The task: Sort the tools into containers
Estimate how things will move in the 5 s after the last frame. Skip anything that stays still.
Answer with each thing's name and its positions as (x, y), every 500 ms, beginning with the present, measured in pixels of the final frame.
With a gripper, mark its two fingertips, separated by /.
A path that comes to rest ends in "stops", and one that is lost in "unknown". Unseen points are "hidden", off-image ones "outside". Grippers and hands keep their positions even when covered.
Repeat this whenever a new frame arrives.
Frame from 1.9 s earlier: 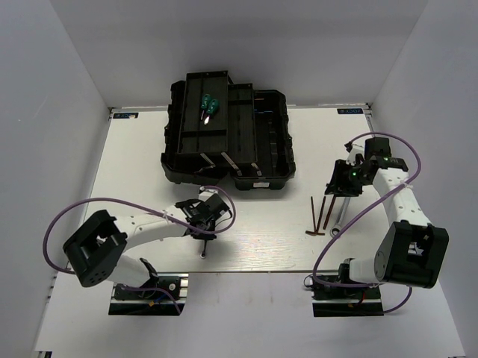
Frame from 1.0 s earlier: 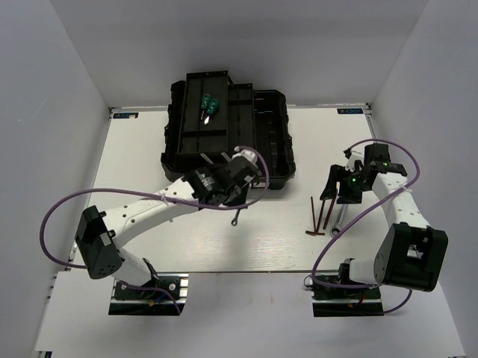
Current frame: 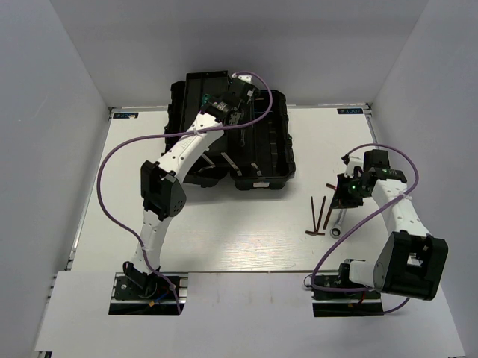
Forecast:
large silver wrench: (343, 212) (343, 212) (343, 212) (343, 212) (344, 213) (348, 184) (310, 129) (259, 113) (244, 128) (247, 135) (247, 136)
robot's left gripper: (242, 124)/(244, 124) (239, 129)/(253, 130) (250, 127)/(268, 131) (238, 158)/(256, 166) (245, 166)/(263, 173) (243, 174)/(261, 182) (224, 170)/(245, 176) (216, 167)/(238, 171) (214, 169)/(236, 172) (225, 171)/(246, 175) (268, 182)/(268, 182)
robot's right gripper: (332, 206)/(332, 206) (331, 208)/(338, 208) (344, 212)/(353, 213) (341, 208)/(350, 210) (344, 210)/(348, 211) (348, 182)/(352, 183) (313, 125)/(316, 125) (250, 108)/(252, 109) (242, 129)/(245, 130) (245, 130)/(251, 130) (310, 142)/(310, 142)

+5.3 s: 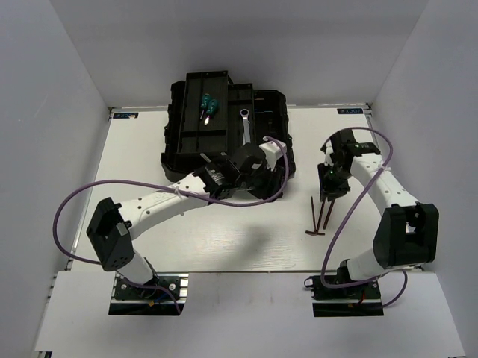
large brown hex key: (331, 207) (331, 207) (331, 207) (333, 201) (315, 160) (282, 124) (269, 141) (267, 155) stops
robot's left gripper: (271, 187)/(281, 194) (274, 196)/(285, 203) (278, 199)/(290, 207) (284, 201)/(297, 210) (274, 204)/(283, 209) (255, 193)/(271, 199) (279, 192)/(291, 198) (310, 201)/(320, 209) (317, 206)/(327, 214) (319, 216)/(326, 222) (313, 222)/(314, 223)
robot's right gripper: (322, 199)/(328, 199) (326, 202)/(332, 203) (328, 208)/(335, 208) (332, 208)/(332, 208) (326, 135)/(326, 135) (273, 132)/(274, 132) (279, 130)/(281, 130) (357, 179)/(357, 179) (360, 192)/(360, 192) (357, 196)/(357, 196) (356, 195)/(356, 195)

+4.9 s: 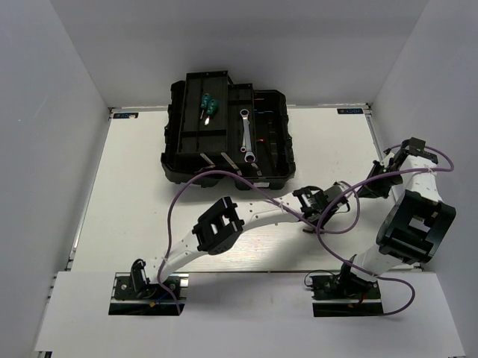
medium brown hex key: (317, 216) (312, 207) (299, 181) (276, 146) (273, 150) stops
thin brown hex key: (315, 217) (311, 216) (310, 216) (310, 216) (310, 216) (311, 216) (313, 215) (313, 186) (293, 151) (265, 134) (267, 145)
robot's left gripper: (315, 221)/(318, 224) (314, 220)/(315, 220) (310, 172)/(311, 172) (272, 137)/(282, 138) (268, 136)/(282, 139) (217, 138)/(235, 138) (204, 164)/(222, 163) (166, 178)/(185, 170) (160, 204)/(176, 193) (160, 202)/(177, 190) (172, 166)/(192, 156)
robot's right gripper: (356, 196)/(356, 196) (352, 195)/(355, 198) (343, 196)/(343, 196) (326, 208)/(330, 209) (309, 212)/(314, 211) (308, 217)/(314, 216) (313, 216)/(313, 216) (319, 194)/(319, 194) (289, 132)/(289, 132) (262, 141)/(267, 141) (272, 133)/(278, 134)

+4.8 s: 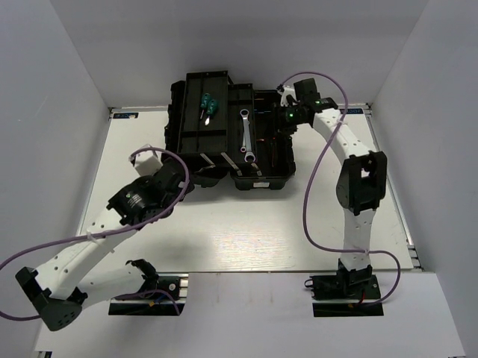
black toolbox: (228, 133) (228, 133) (228, 133) (228, 133) (228, 133) (228, 133) (233, 131) (235, 128) (236, 125) (243, 121) (242, 123)
small silver wrench: (245, 136) (245, 136) (245, 136) (245, 136) (245, 136) (245, 136) (252, 134) (255, 132) (260, 131) hidden hidden
large silver wrench: (247, 136) (247, 136) (247, 136) (247, 136) (247, 136) (247, 136) (254, 134) (258, 131) (263, 132) (270, 133) hidden
green stubby screwdriver: (205, 105) (205, 105) (205, 105) (205, 105) (205, 105) (205, 105) (212, 103) (219, 99) (231, 97) (245, 99) hidden
green stubby flathead screwdriver: (211, 110) (211, 110) (211, 110) (211, 110) (211, 110) (211, 110) (219, 109) (226, 105) (237, 105) (251, 106) hidden
robot's left gripper: (164, 191)/(183, 179) (159, 107)/(171, 100) (151, 123)/(166, 114) (162, 138)/(175, 131) (167, 142)/(177, 138) (168, 141)/(177, 137) (171, 138)/(181, 135) (175, 124)/(186, 122) (185, 112)/(197, 110) (209, 96)/(223, 96) (294, 122)/(295, 122)
robot's right gripper: (265, 135)/(271, 135) (283, 142)/(283, 142) (289, 152)/(289, 152) (287, 156)/(287, 156) (287, 157)/(287, 157) (287, 157)/(296, 156) (286, 163)/(296, 163) (284, 166)/(291, 166) (284, 168)/(292, 167) (286, 170)/(294, 170) (272, 170)/(280, 169)

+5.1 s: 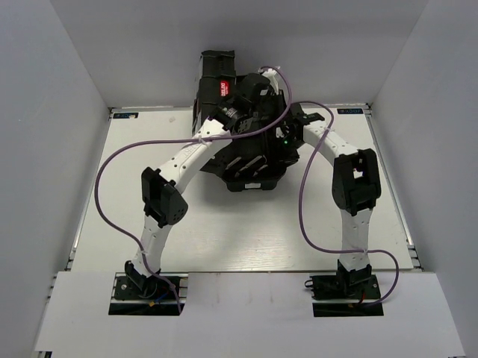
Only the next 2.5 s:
black toolbox: (242, 124) (241, 125) (240, 125) (243, 128) (250, 133) (250, 133)
robot's left gripper: (293, 123)/(295, 123) (285, 115)/(292, 115) (224, 67)/(238, 64) (193, 119)/(208, 115) (224, 134)/(237, 131) (213, 122)/(236, 120)
robot's right gripper: (271, 170)/(279, 169) (270, 171)/(278, 170) (270, 172)/(279, 171) (271, 157)/(285, 154) (307, 149)/(307, 149) (299, 145)/(319, 144)

